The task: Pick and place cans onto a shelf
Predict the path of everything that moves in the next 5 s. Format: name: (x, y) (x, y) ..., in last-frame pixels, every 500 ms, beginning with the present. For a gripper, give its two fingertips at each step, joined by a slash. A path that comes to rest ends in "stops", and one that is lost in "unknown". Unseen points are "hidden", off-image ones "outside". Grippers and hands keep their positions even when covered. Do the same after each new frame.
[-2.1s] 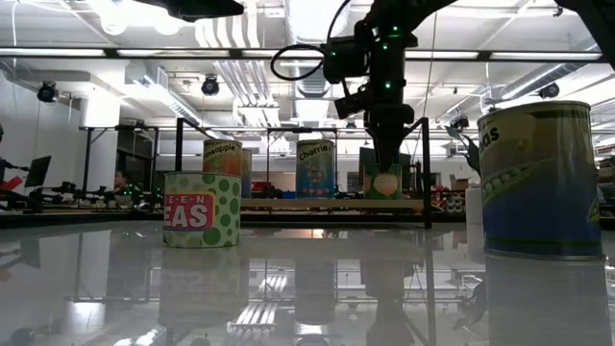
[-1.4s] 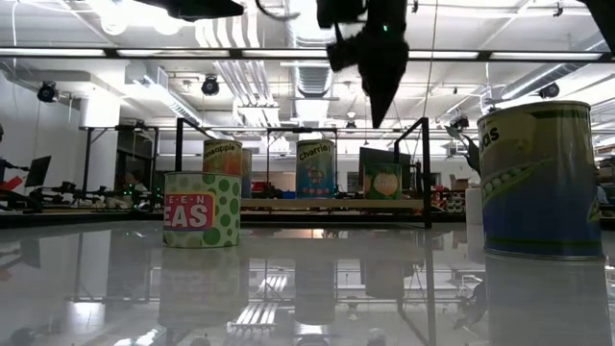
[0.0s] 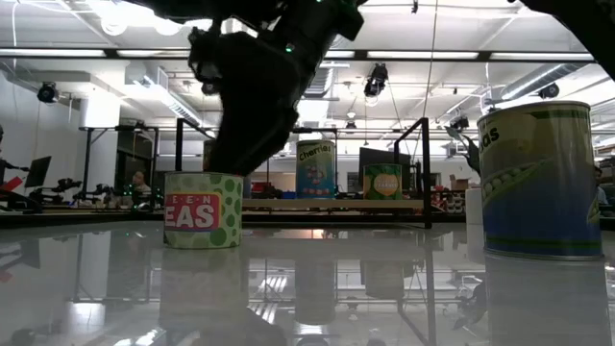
dotted green peas can: (203, 210) (266, 210) (266, 210) (265, 210) (274, 205) (296, 204) (325, 210) (325, 210) (325, 210) (324, 210) (331, 188)
robot's right gripper: (216, 182)/(226, 189) (282, 158)/(282, 161) (279, 179)/(292, 186) (263, 208)/(283, 211) (265, 208)/(281, 209) (318, 158)/(309, 162) (337, 92)/(336, 102) (323, 129)/(325, 142) (321, 175)/(339, 179) (317, 206)/(336, 204) (323, 207)/(332, 203)

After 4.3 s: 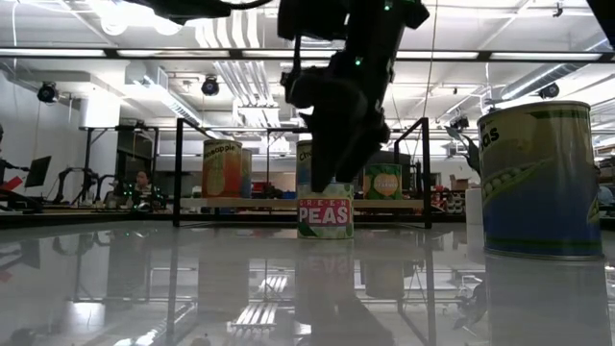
dotted green peas can: (325, 210) (327, 200) (341, 147) (357, 86) (363, 121) (366, 160) (367, 172) (369, 179) (370, 185) stops
robot's right gripper: (318, 193)/(338, 194) (319, 209)/(334, 207) (355, 132)/(346, 139) (350, 76)/(350, 77) (363, 122)/(364, 119) (367, 163)/(365, 158) (372, 179)/(369, 174) (373, 170)/(371, 165) (355, 147)/(356, 146) (300, 119)/(300, 119) (305, 139)/(305, 139)

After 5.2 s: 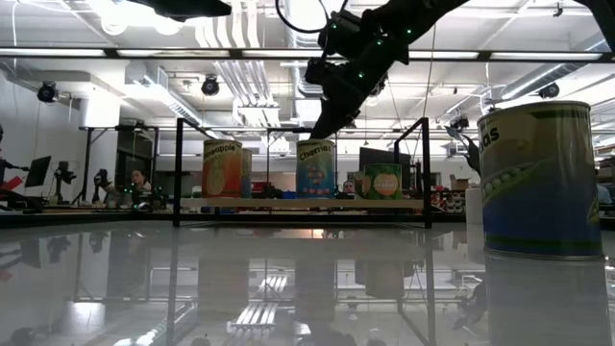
tall yellow and blue peas can: (539, 181) (539, 181) (539, 181) (539, 181) (539, 181) (539, 181) (539, 181) (539, 181) (539, 181) (410, 185) (410, 185)
robot's left gripper: (231, 12)/(231, 12) (231, 12)/(231, 12) (231, 11)/(231, 11) (231, 11)/(231, 11) (231, 11)/(231, 11) (231, 11)/(231, 11) (231, 11)/(231, 11) (231, 11)/(231, 11) (229, 19)/(229, 19) (229, 20)/(229, 20) (262, 39)/(262, 39)
robot's right gripper: (309, 147)/(309, 147) (318, 150)/(318, 150) (315, 137)/(315, 137) (306, 139)/(306, 139) (321, 153)/(321, 153) (319, 145)/(319, 145) (309, 88)/(309, 88) (475, 89)/(475, 89) (514, 119)/(514, 119) (369, 109)/(369, 109) (391, 68)/(391, 68)

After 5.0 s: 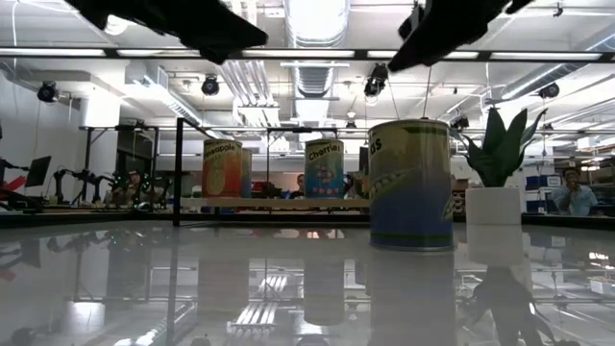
tall yellow and blue peas can: (410, 185) (413, 185) (415, 185) (409, 189) (393, 197) (376, 205) (372, 207) (372, 207) (371, 207) (357, 176) (344, 145)
robot's left gripper: (262, 39)/(262, 39) (321, 92)/(321, 92) (370, 125)/(359, 123) (383, 140)/(369, 141) (367, 161)/(367, 161) (342, 158)/(342, 158) (296, 133)/(296, 133) (269, 80)/(269, 80) (258, 78)/(258, 78) (264, 68)/(264, 68) (293, 59)/(291, 52)
robot's right gripper: (391, 68)/(391, 68) (465, 104)/(465, 104) (484, 134)/(484, 134) (483, 133)/(482, 133) (479, 133)/(479, 133) (436, 147)/(436, 147) (369, 137)/(369, 138) (377, 179)/(361, 174) (374, 224)/(358, 214) (320, 151)/(321, 154) (319, 125)/(326, 122)

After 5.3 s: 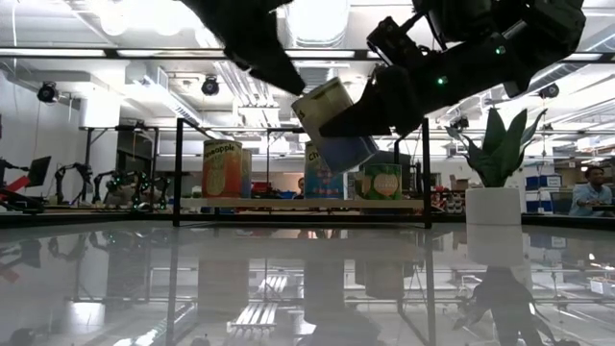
tall yellow and blue peas can: (335, 126) (336, 127) (336, 126) (336, 125) (338, 128) (333, 119) (333, 119) (327, 120) (295, 123) (262, 127) (263, 135)
robot's left gripper: (298, 92)/(299, 87) (322, 100)/(327, 97) (314, 87)/(319, 82) (313, 89)/(315, 78) (319, 97)/(321, 87) (323, 92)/(325, 76) (326, 110)/(331, 101) (326, 111)/(330, 103) (289, 93)/(271, 89) (273, 111)/(247, 116) (274, 125)/(254, 128)
robot's right gripper: (322, 132)/(328, 129) (325, 137)/(331, 133) (324, 134)/(330, 131) (323, 131)/(329, 128) (325, 133)/(330, 130) (321, 125)/(327, 124) (321, 125)/(327, 124) (320, 124)/(327, 125) (336, 95)/(341, 104) (351, 89)/(355, 101) (349, 109)/(352, 117)

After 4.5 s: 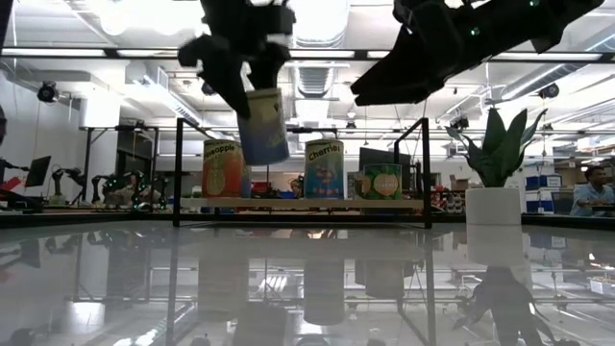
tall yellow and blue peas can: (262, 127) (263, 135) (261, 121) (256, 142) (255, 153) (256, 171) (253, 185) stops
robot's left gripper: (273, 111)/(247, 116) (274, 125)/(254, 128) (277, 107)/(234, 101) (282, 134)/(231, 128) (278, 146)/(223, 134) (280, 146)/(218, 132) (288, 128)/(225, 107) (211, 103)/(132, 13) (194, 145)/(144, 125) (219, 166)/(218, 166) (218, 164)/(217, 164)
robot's right gripper: (351, 89)/(355, 101) (349, 109)/(352, 117) (351, 118)/(353, 123) (352, 120)/(354, 125) (352, 121)/(355, 126) (352, 121)/(355, 126) (353, 122)/(355, 126) (356, 118)/(353, 127) (353, 126)/(344, 136) (286, 182)/(286, 182) (296, 186)/(295, 186)

